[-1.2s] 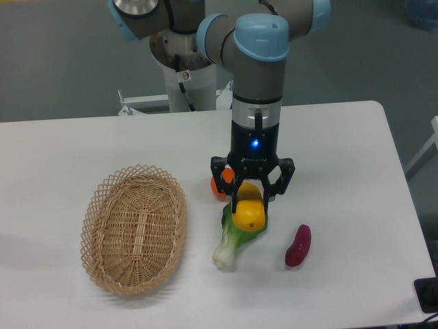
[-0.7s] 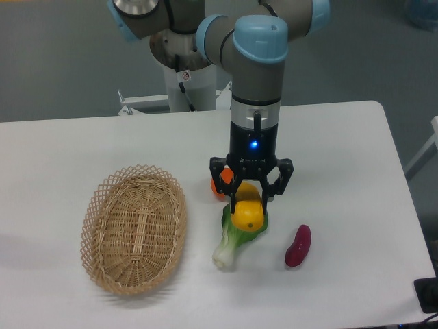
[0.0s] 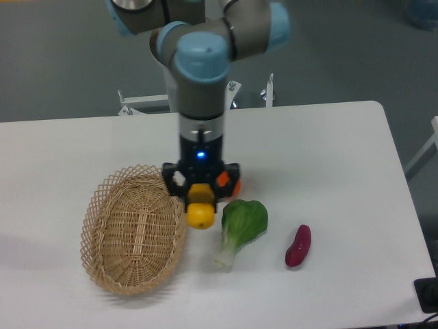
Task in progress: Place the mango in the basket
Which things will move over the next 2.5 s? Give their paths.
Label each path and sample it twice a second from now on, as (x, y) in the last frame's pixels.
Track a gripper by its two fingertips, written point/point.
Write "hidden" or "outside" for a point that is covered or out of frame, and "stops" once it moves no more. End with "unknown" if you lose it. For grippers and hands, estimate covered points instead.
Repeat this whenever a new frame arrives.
yellow mango: (201, 206) (149, 212) (127, 215) stops
gripper: (217, 209)/(192, 209) (159, 217)/(136, 214) (136, 219)/(115, 216) (136, 220)/(114, 217) (148, 219)/(112, 214) (191, 219)/(151, 219)

